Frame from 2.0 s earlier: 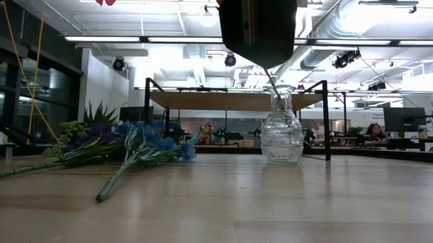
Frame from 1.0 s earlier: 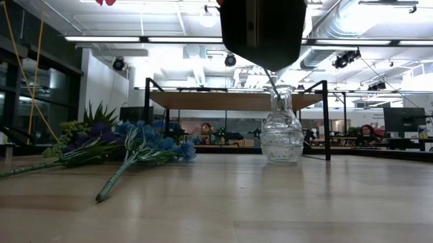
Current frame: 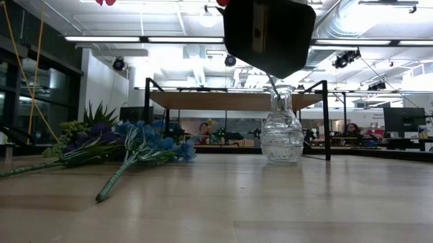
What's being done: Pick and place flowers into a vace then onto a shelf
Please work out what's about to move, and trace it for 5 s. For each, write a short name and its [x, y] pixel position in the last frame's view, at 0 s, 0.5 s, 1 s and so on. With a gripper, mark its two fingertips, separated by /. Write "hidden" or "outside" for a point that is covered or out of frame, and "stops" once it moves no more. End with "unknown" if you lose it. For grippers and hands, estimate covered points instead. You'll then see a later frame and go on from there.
red flowers with long green stems: [104, 2] [104, 2] [104, 2] [104, 2] [104, 2] [104, 2] [104, 2] [71, 2] [19, 3] stops

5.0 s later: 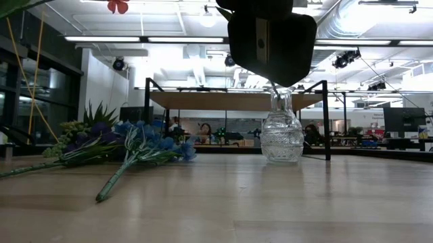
smooth clear glass vase: hidden hidden hidden [2, 46] [3, 97] [3, 97] [3, 96] [2, 94] [1, 88] [2, 79] [3, 50]
red flowers with long green stems: [17, 5] [17, 6] [16, 7] [16, 9] [14, 12] [14, 12] [13, 12] [12, 12] [11, 14] [10, 13] [8, 10]
robot's left gripper: outside outside outside outside outside outside outside/[22, 91] [3, 86]/[22, 93] [4, 89]/[19, 93] outside/[15, 89] [2, 82]/[17, 84]
robot's right gripper: outside outside outside outside outside outside outside/[119, 3] outside/[119, 3] outside/[120, 5] outside/[124, 11] outside/[123, 10]

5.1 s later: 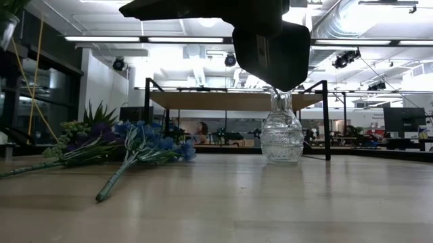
smooth clear glass vase: [3, 44] [6, 41] [8, 39] [16, 30] [65, 19] [156, 11] [238, 4] [304, 15] [333, 36] [344, 53] [353, 64]
red flowers with long green stems: [8, 9] [6, 16] [3, 23] [3, 22] [44, 15] [139, 11] [224, 3] [288, 13] [312, 30] [325, 46] [334, 57]
robot's left gripper: [5, 78]/[20, 78] [22, 52]/[36, 45] [29, 21]/[39, 8] outside outside outside outside outside outside [339, 26]/outside [350, 50]/[397, 26]
robot's right gripper: outside/[123, 10] outside outside outside outside outside outside outside outside outside outside

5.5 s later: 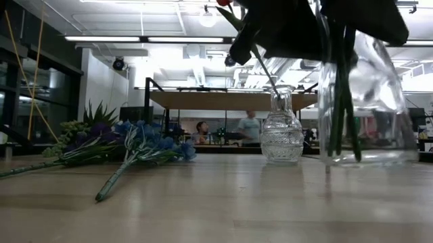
smooth clear glass vase: [362, 76] [360, 91] [361, 107] [360, 107] [356, 107] [350, 105] [350, 105] [341, 103] [335, 101] stops
red flowers with long green stems: [342, 68] [341, 76] [344, 84] [344, 85] [341, 85] [337, 84] [337, 84] [330, 82] [325, 80] stops
robot's left gripper: [353, 57]/[401, 34] [352, 64]/[400, 42] [351, 66]/[409, 41] [347, 75]/[407, 49] [331, 80]/[398, 55] [321, 92]/[389, 70] [321, 87]/[389, 63] [287, 62]/[335, 42] [224, 27]/outside [139, 61]/[138, 54] [113, 85]/[141, 79]

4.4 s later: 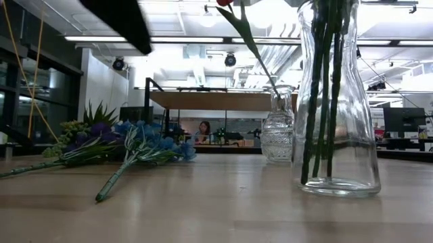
blue flower bunch: [147, 150] [147, 150] [147, 150] [147, 150] [147, 150] [147, 150] [148, 151] [147, 147] [143, 136] [154, 42] [176, 8]
robot's left gripper: [149, 56]/[148, 45] [113, 79]/[130, 73] [128, 103]/[174, 98] [118, 131]/[171, 126] [116, 155]/[167, 153] [125, 171]/[171, 172] [132, 175]/[165, 176] [148, 170]/[153, 170] [143, 151]/[149, 150] [158, 64]/[164, 62] outside

